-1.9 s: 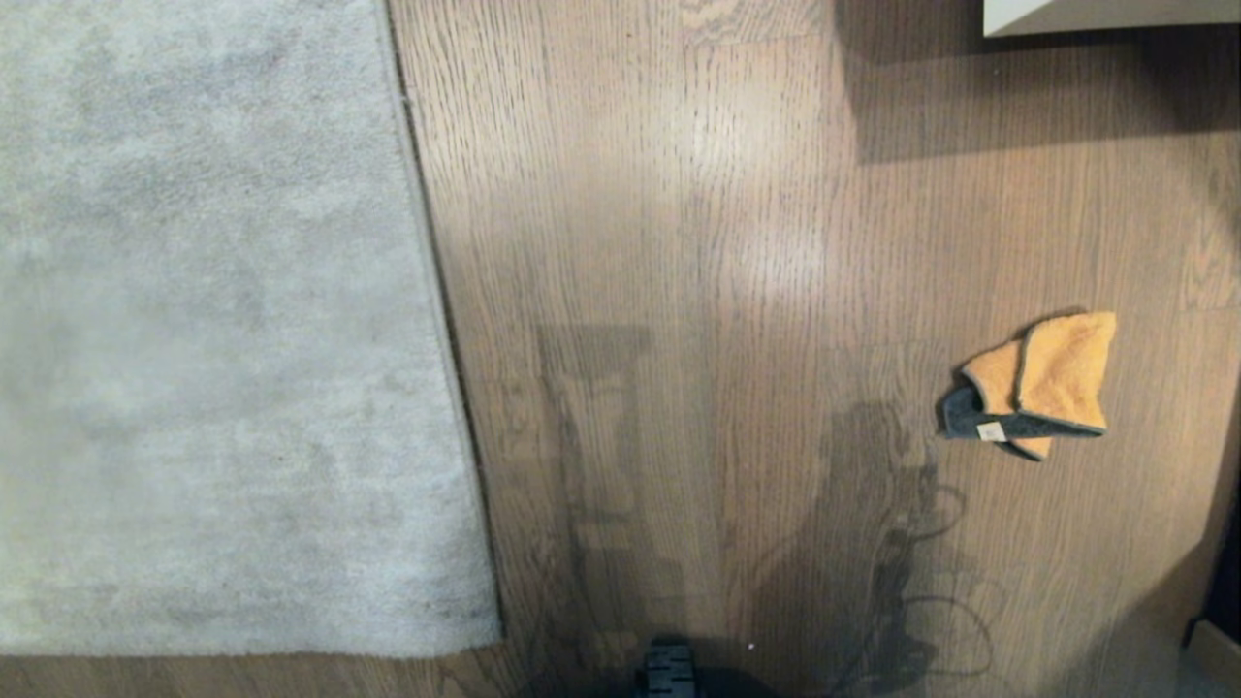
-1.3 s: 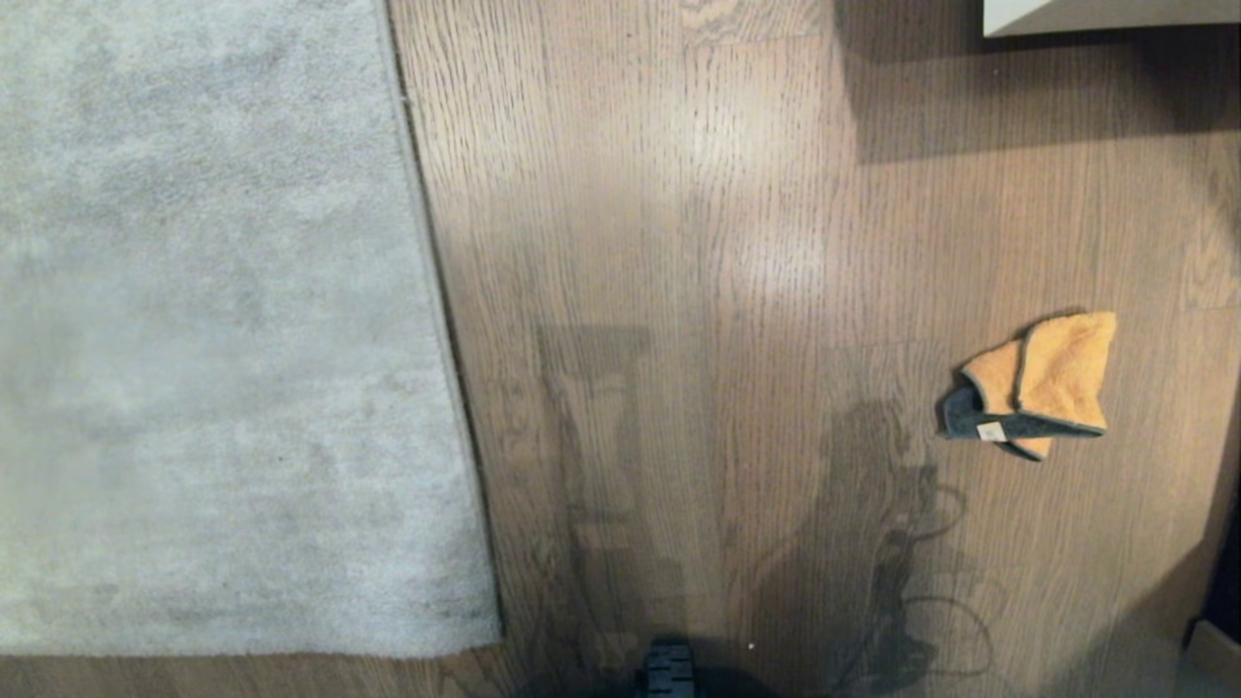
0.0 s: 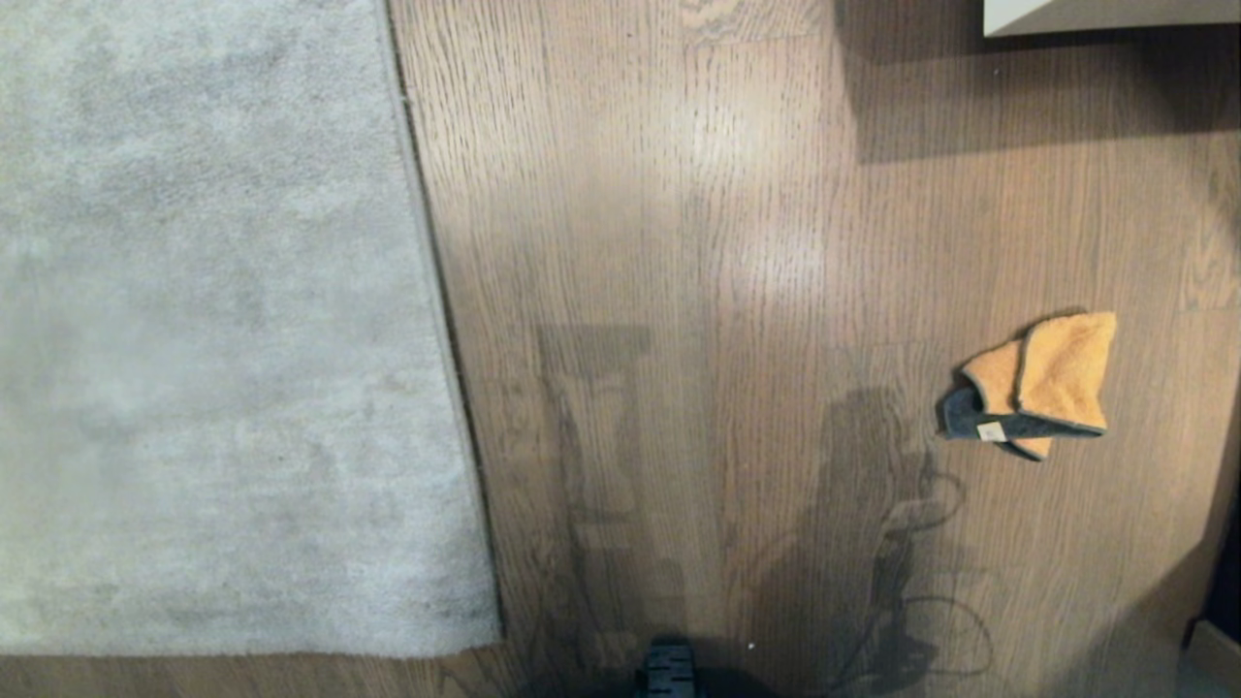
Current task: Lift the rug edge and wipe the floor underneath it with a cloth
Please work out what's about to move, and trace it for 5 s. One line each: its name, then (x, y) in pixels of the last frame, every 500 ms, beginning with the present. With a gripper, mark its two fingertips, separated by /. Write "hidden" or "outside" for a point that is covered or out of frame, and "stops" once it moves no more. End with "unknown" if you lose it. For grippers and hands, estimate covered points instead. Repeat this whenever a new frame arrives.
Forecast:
robot's right gripper: outside outside outside outside (1228, 540)/(1231, 539) (1185, 545)/(1188, 545) (1161, 511)/(1163, 511) (1159, 507)/(1162, 508) (1140, 511)/(1142, 511) (1104, 516)/(1154, 518) (1062, 496)/(1157, 500)

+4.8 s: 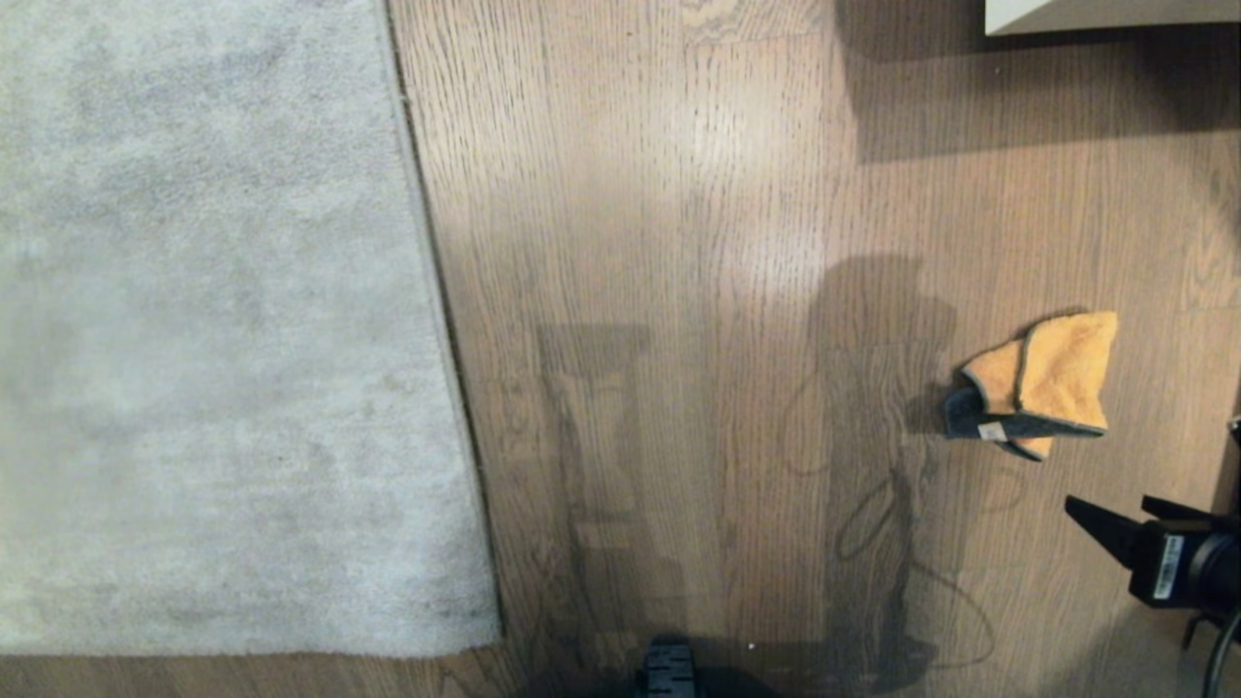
robot's right gripper: (1076, 499)/(1157, 502) (1052, 483)/(1159, 489) (1024, 450)/(1135, 459) (999, 433)/(1107, 443) (1002, 415)/(1108, 428) (1015, 384)/(1121, 400) (1019, 352)/(1125, 368) (1017, 344)/(1123, 360) (1007, 339)/(1109, 354) (1001, 338)/(1102, 353) (998, 341)/(1097, 356)

